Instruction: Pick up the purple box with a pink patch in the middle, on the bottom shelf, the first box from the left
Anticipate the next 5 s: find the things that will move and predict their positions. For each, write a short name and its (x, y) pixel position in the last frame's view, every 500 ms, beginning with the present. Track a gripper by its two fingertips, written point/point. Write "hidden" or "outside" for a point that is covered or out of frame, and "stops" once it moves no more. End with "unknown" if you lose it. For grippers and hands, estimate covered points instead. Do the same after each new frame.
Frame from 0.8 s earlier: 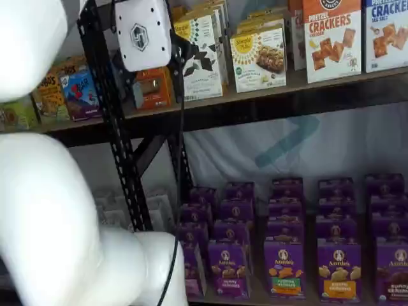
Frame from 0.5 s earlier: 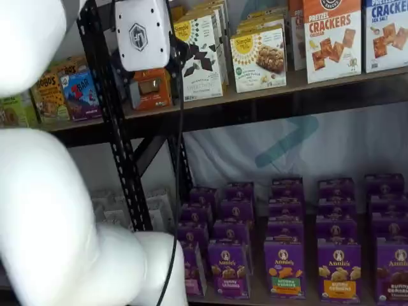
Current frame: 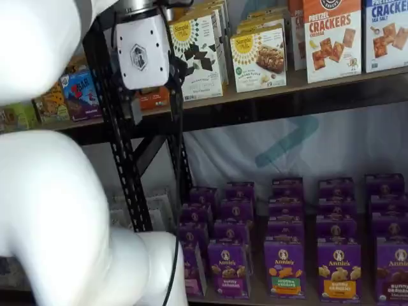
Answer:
gripper: (139, 119)/(174, 116) (147, 151)/(181, 150) (155, 179)/(186, 179) (159, 210)/(189, 211) (161, 235)/(189, 235) (162, 250)/(188, 251) (162, 258)/(187, 259) (162, 252)/(187, 253) (162, 254)/(186, 255) (165, 255)/(187, 255) (170, 256)/(192, 256)

